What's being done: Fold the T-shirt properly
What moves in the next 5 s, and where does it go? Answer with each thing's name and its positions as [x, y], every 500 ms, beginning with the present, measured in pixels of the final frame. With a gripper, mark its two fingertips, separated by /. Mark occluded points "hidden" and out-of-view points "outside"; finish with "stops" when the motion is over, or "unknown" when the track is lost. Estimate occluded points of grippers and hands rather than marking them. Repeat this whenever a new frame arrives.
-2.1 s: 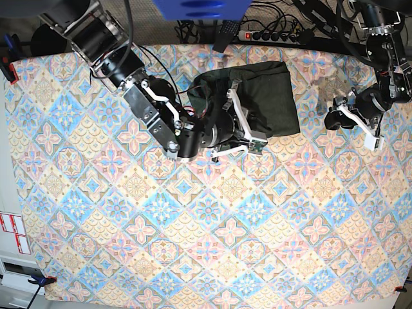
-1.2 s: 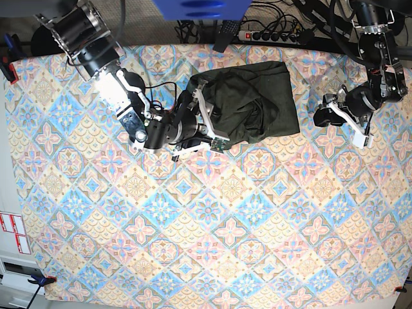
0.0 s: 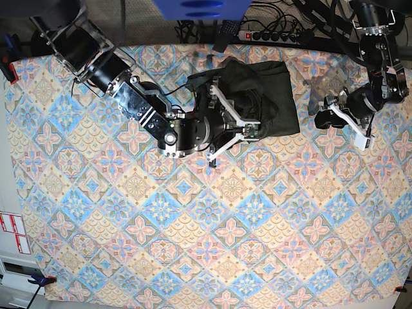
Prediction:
robot's left gripper: [329, 121]/[315, 120] [328, 121]/[315, 120] [328, 121]/[315, 120] [328, 121]/[315, 120] [319, 123]/[306, 121] [304, 125]/[296, 123] [313, 126]/[307, 125] [294, 116]/[288, 114] [271, 141]/[265, 138] [268, 120]/[262, 117] [295, 128]/[281, 117]
robot's right gripper: [230, 110]/[229, 120] [213, 97]/[213, 101] [202, 90]/[201, 94] [222, 87]/[222, 91] [240, 89]/[240, 94] [233, 124]/[232, 128] [257, 111]/[257, 115] [253, 141]/[252, 145] [186, 108]/[185, 112] [189, 92]/[187, 96] [189, 92]/[187, 96]

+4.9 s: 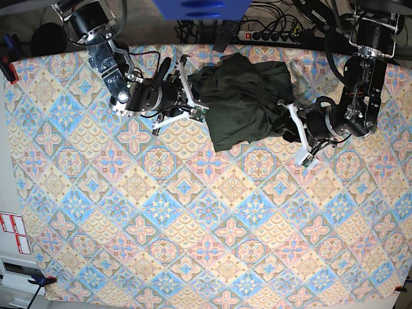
robot's left gripper: [281, 132]/[274, 126] [304, 117]/[291, 99] [299, 114]/[289, 95] [292, 125]/[286, 114] [307, 138]/[301, 128] [324, 160]/[314, 153] [308, 152]/[297, 148] [263, 120]/[254, 116] [247, 90]/[238, 86] [245, 80]/[233, 78] [228, 76]/[214, 73]
robot's right gripper: [189, 92]/[188, 96] [190, 93]/[188, 96] [189, 92]/[187, 96] [189, 93]/[188, 96] [190, 90]/[188, 94] [190, 86]/[188, 90] [191, 79]/[190, 83] [195, 92]/[193, 96] [176, 102]/[174, 106] stops

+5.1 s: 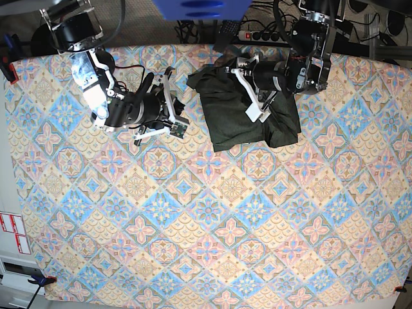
robot's left gripper: [227, 73]/[219, 71] [223, 76]/[223, 76] [239, 74]/[225, 70] [240, 68]/[220, 64] [221, 69]/[220, 69] [255, 82]/[254, 82] [293, 74]/[292, 74] [290, 76]/[287, 75] [278, 111]/[273, 111] [277, 118]/[271, 119] [309, 102]/[304, 103]
robot's right gripper: [173, 102]/[171, 106] [167, 106]/[165, 109] [167, 106]/[165, 110] [167, 106]/[165, 110] [167, 106]/[165, 110] stops

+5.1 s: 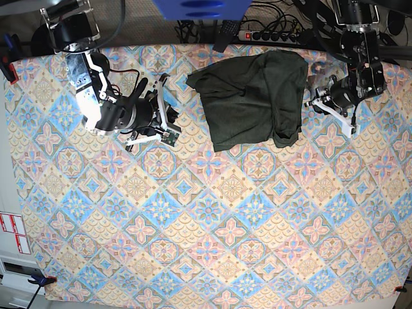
dark green T-shirt: [250, 98] [250, 98] [250, 98] [251, 98] [252, 98] [252, 98] [252, 98] [252, 98] [252, 110] [246, 122] [239, 133]
robot's left gripper: [316, 103]/[311, 104] [308, 114]/[304, 115] [278, 136]/[274, 137] [307, 120]/[302, 121] [307, 115]/[302, 116] [275, 81]/[274, 81] [248, 64]/[247, 64] [255, 60]/[254, 59] [274, 82]/[273, 81] [276, 114]/[276, 113] [265, 140]/[264, 139]
robot's right gripper: [168, 109]/[166, 113] [168, 108]/[166, 112] [168, 108]/[166, 111] [168, 107]/[166, 111] [177, 98]/[175, 101] [189, 110]/[188, 113] [210, 127]/[210, 129] [231, 134]/[230, 136] [218, 125]/[217, 128] [191, 113]/[190, 115] [187, 112]/[186, 114]

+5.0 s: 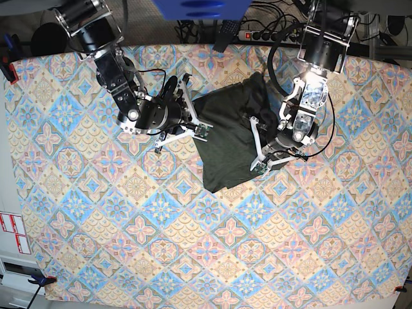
dark green T-shirt: [239, 133] [238, 135] [236, 137] [234, 140] [232, 142] [232, 142] [232, 142] [231, 143] [226, 147] [198, 159] [171, 166]
robot's left gripper: [265, 140]/[264, 139] [287, 157]/[286, 157] [300, 139]/[299, 139] [266, 163]/[265, 163] [268, 163]/[267, 163] [328, 155]/[327, 155] [337, 141]/[336, 141] [336, 138]/[335, 138] [336, 138]/[335, 138] [335, 139]/[334, 139] [265, 168]/[264, 168]
robot's right gripper: [187, 112]/[186, 114] [191, 113]/[190, 115] [211, 108]/[210, 110] [217, 107]/[216, 109] [224, 109]/[223, 112] [250, 114]/[249, 117] [250, 115]/[249, 117] [244, 102]/[243, 104] [228, 113]/[227, 114] [166, 136]/[164, 137] [160, 133]/[159, 134]

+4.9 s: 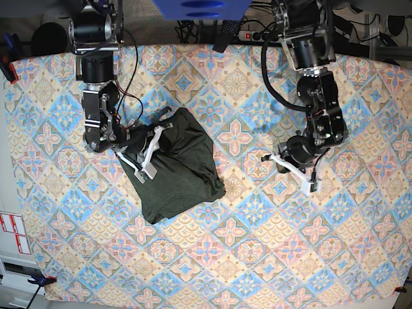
dark green T-shirt: [173, 167] [163, 162] [153, 156] stops
robot's left gripper: [282, 163]/[281, 163] [225, 177]/[225, 177] [206, 180]/[206, 180] [221, 166]/[220, 166] [193, 160]/[192, 160] [195, 178]/[194, 178] [195, 184]/[194, 184] [222, 163]/[221, 163] [270, 137]/[270, 137] [276, 133]/[275, 133] [276, 133]/[275, 133]
robot's right gripper: [161, 134]/[160, 135] [137, 124]/[135, 125] [127, 124]/[125, 125] [104, 148]/[102, 149] [116, 151]/[114, 152] [110, 124]/[108, 124] [105, 117]/[104, 118] [104, 141]/[102, 141] [97, 155]/[96, 155] [101, 145]/[100, 146] [113, 121]/[111, 121]

